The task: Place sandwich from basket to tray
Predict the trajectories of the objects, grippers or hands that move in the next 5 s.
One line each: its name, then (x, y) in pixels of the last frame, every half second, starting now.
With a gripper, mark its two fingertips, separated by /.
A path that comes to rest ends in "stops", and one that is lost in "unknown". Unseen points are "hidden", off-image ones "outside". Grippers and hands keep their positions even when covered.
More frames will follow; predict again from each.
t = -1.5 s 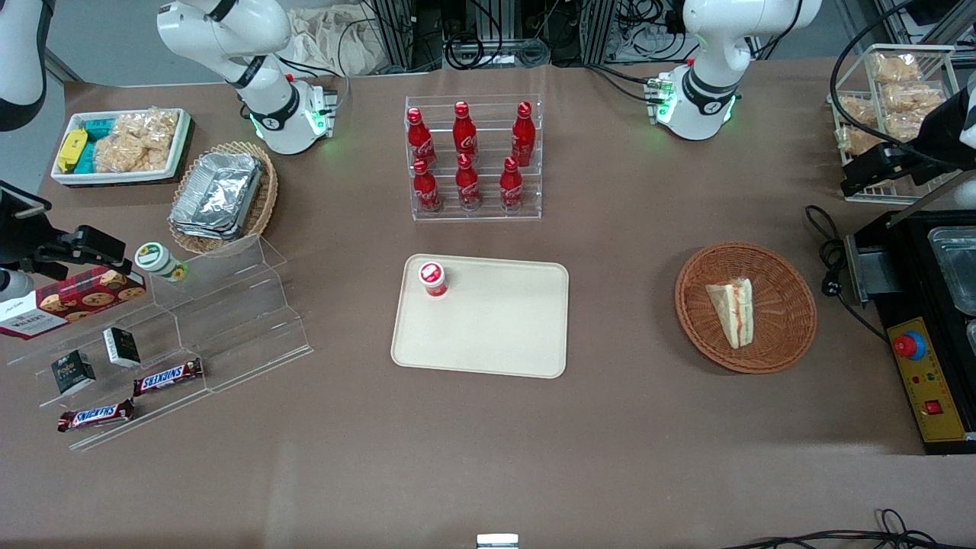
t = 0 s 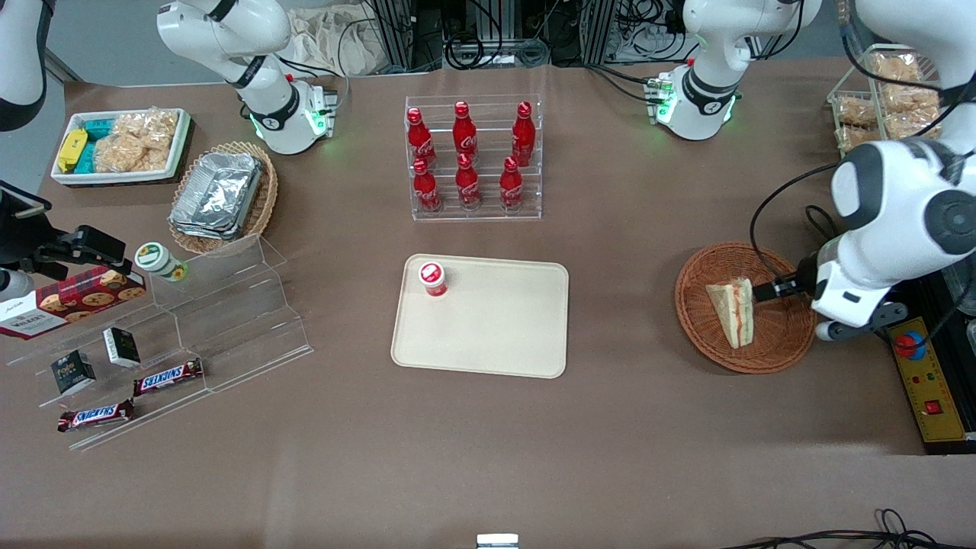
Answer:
wrapped triangular sandwich: (732, 311) (732, 311) (733, 311) (738, 314) (696, 276) (655, 238) (619, 206) hidden hidden hidden hidden
gripper: (759, 303)/(801, 288) (729, 321)/(765, 306) (718, 324)/(746, 312) (736, 322)/(746, 319) (763, 294)/(773, 292) (732, 230)/(745, 227) (601, 224)/(612, 221) (550, 309)/(559, 306) (539, 329)/(547, 327) (535, 334)/(549, 329) (523, 350)/(561, 333)

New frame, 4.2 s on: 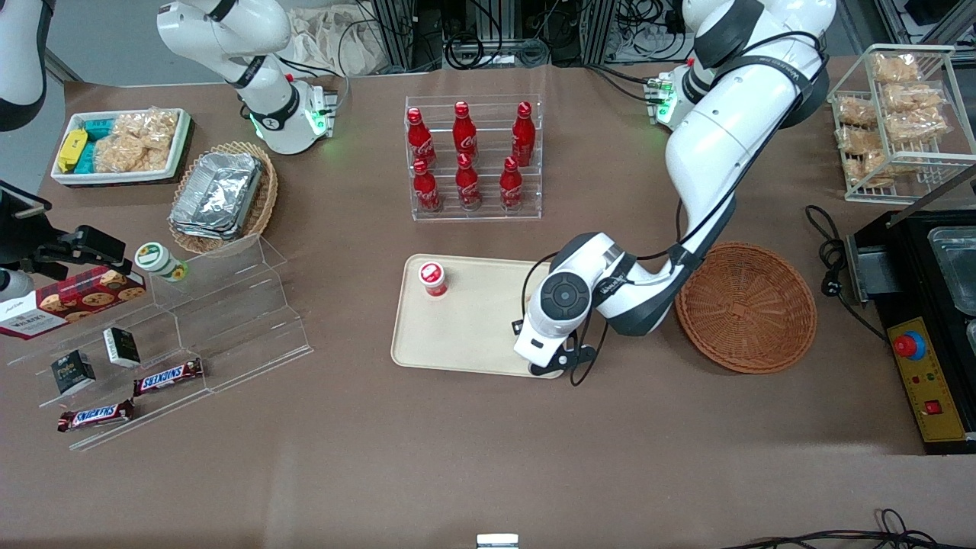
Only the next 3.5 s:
gripper: (538, 332)/(546, 329) (529, 336)/(556, 328) (536, 346)/(577, 322) (620, 333)/(662, 299) (699, 324)/(747, 296) (788, 280)/(845, 263) (853, 226)/(916, 217) (859, 205)/(923, 196)

